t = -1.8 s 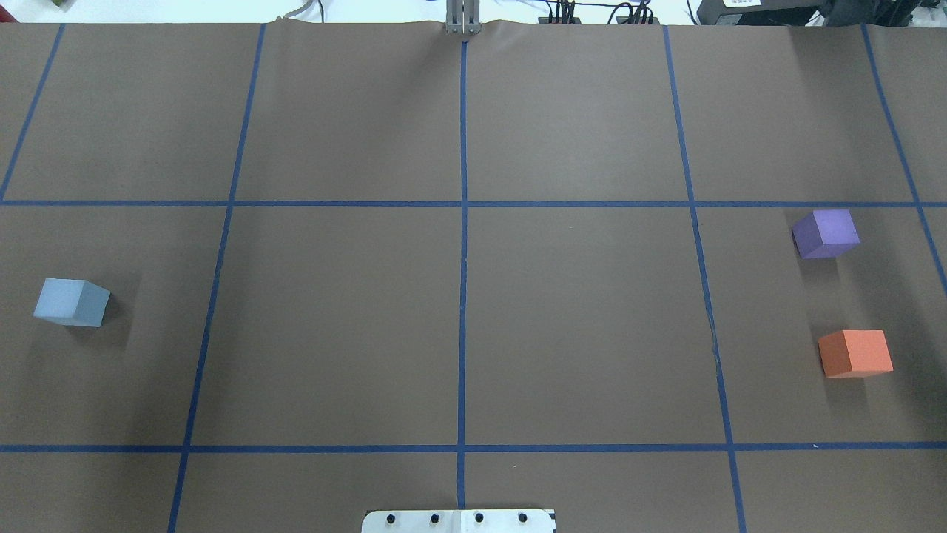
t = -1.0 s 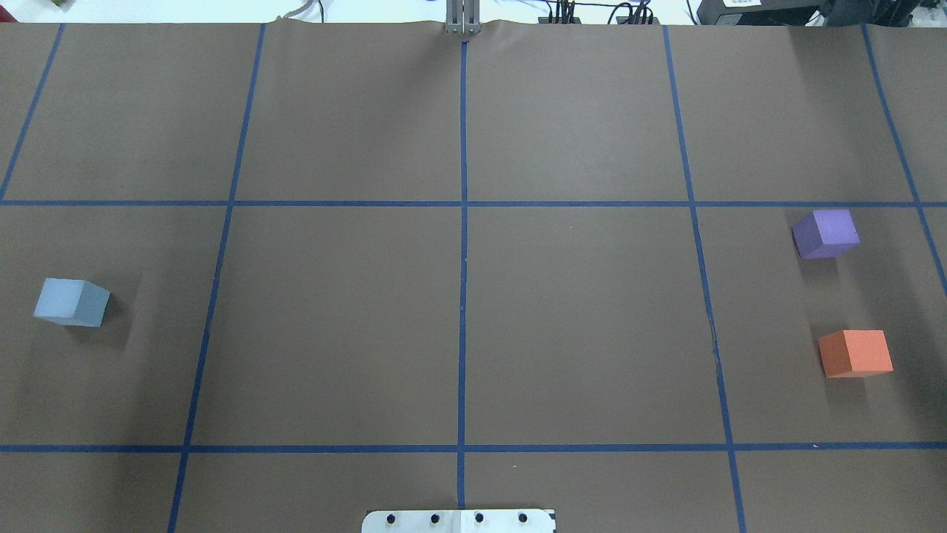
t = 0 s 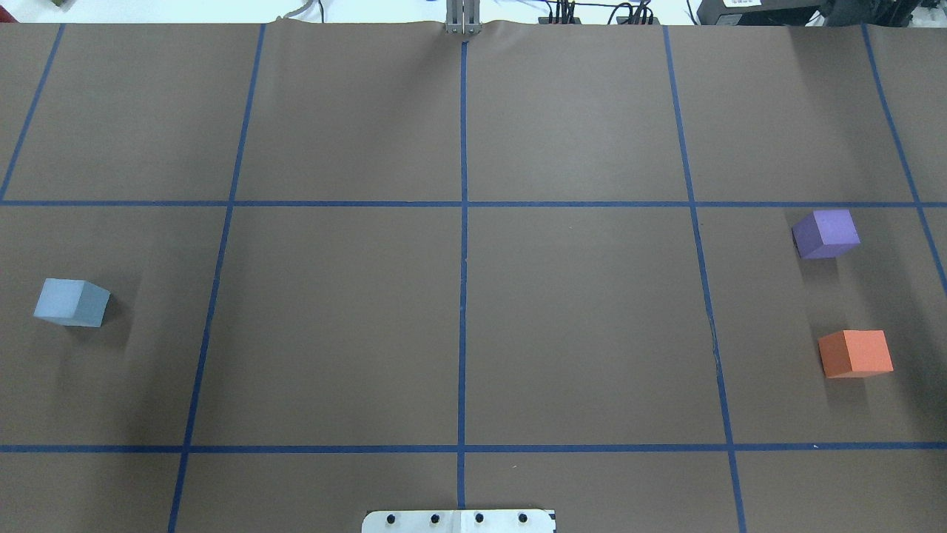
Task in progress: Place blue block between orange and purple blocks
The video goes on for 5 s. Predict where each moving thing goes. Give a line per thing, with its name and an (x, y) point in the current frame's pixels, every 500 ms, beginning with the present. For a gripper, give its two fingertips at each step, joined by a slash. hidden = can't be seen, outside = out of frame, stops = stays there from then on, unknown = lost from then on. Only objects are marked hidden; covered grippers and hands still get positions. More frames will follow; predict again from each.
light blue block: (73, 302) (73, 302) (73, 302) (73, 302) (92, 299) (209, 273) (408, 275) (510, 287) (547, 296) stops
robot's left gripper: outside outside/(31, 273) (24, 281)/(78, 285) (48, 300)/(101, 306) (57, 300)/(106, 305) (185, 270)/(221, 265) (400, 283)/(437, 274) (515, 286)/(551, 277) (527, 299)/(565, 293) (521, 278)/(578, 270) (440, 276)/(498, 270)
robot's right gripper: outside outside outside outside outside outside outside outside outside (945, 239)/outside (818, 235)/(858, 233)

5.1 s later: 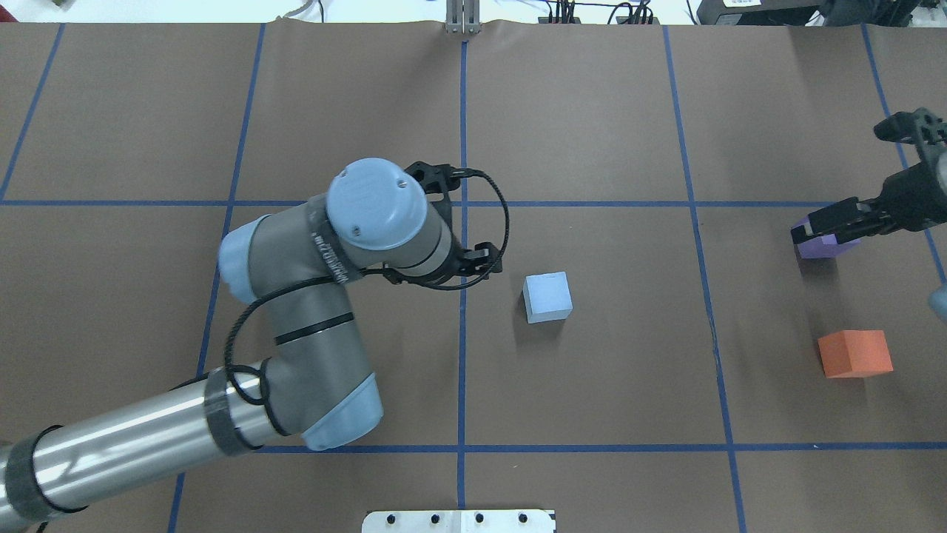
light blue block: (547, 298) (547, 298) (547, 298) (547, 298) (548, 298) (549, 298) (552, 296) (614, 268) (708, 246) (845, 264) (877, 283)
robot's left gripper: (422, 278)/(479, 273) (308, 281)/(366, 277) (276, 276)/(334, 273) (274, 277)/(331, 273) (274, 279)/(331, 276) (274, 280)/(331, 277) (274, 281)/(331, 278) (274, 282)/(331, 278) (277, 281)/(334, 277) stops
robot's right gripper: (794, 236)/(835, 236) (635, 262)/(681, 269) (549, 283)/(601, 289) (531, 301)/(584, 298) (524, 305)/(576, 294) (522, 302)/(572, 288) (526, 295)/(571, 282) (556, 267)/(592, 260) (678, 236)/(716, 234) (815, 253)/(854, 254) (850, 276)/(888, 276)

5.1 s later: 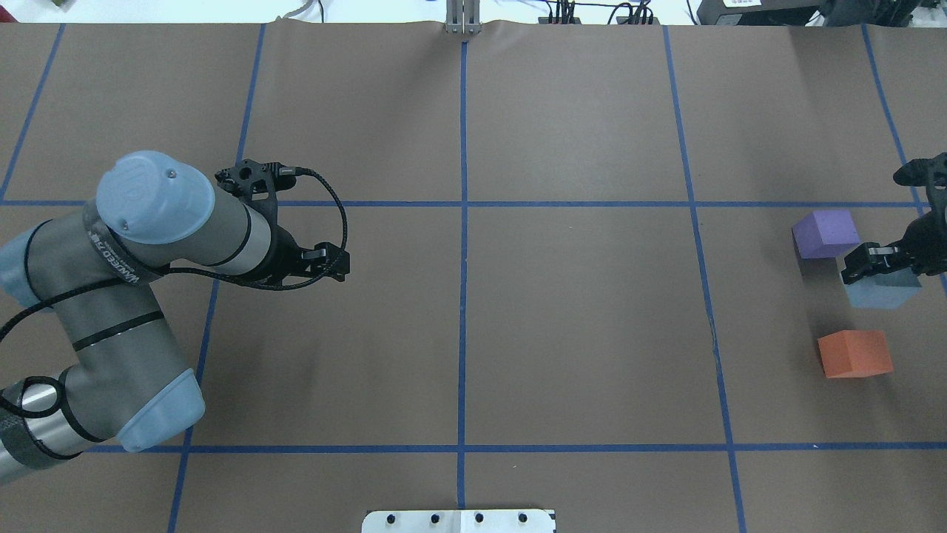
light blue block: (880, 286) (867, 284) (854, 280) (844, 276) (835, 273) stops
robot's left gripper: (283, 280)/(341, 275) (284, 280)/(341, 274) (286, 279)/(343, 273) (287, 279)/(344, 273) (287, 279)/(345, 272) (288, 279)/(345, 272) (288, 279)/(345, 272) (290, 278)/(347, 272) (291, 277)/(348, 271) (286, 273)/(344, 267) (189, 259)/(250, 256)
robot's right gripper: (849, 276)/(888, 276) (838, 272)/(875, 272) (825, 274)/(862, 273) (814, 272)/(850, 269) (807, 268)/(841, 265) (806, 268)/(840, 266) (807, 271)/(840, 269) (809, 273)/(842, 270) (804, 272)/(854, 268) (810, 266)/(861, 262) (866, 239)/(922, 239)

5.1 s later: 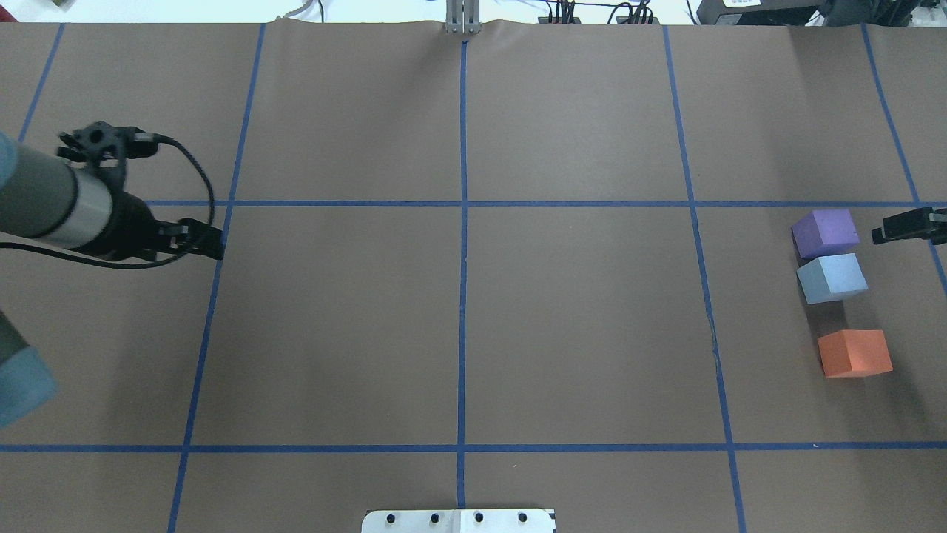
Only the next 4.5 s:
robot's left gripper: (163, 254)/(224, 253) outside/(11, 226) outside outside outside outside outside outside stops
robot's right gripper: (877, 237)/(932, 236) outside outside outside outside stops

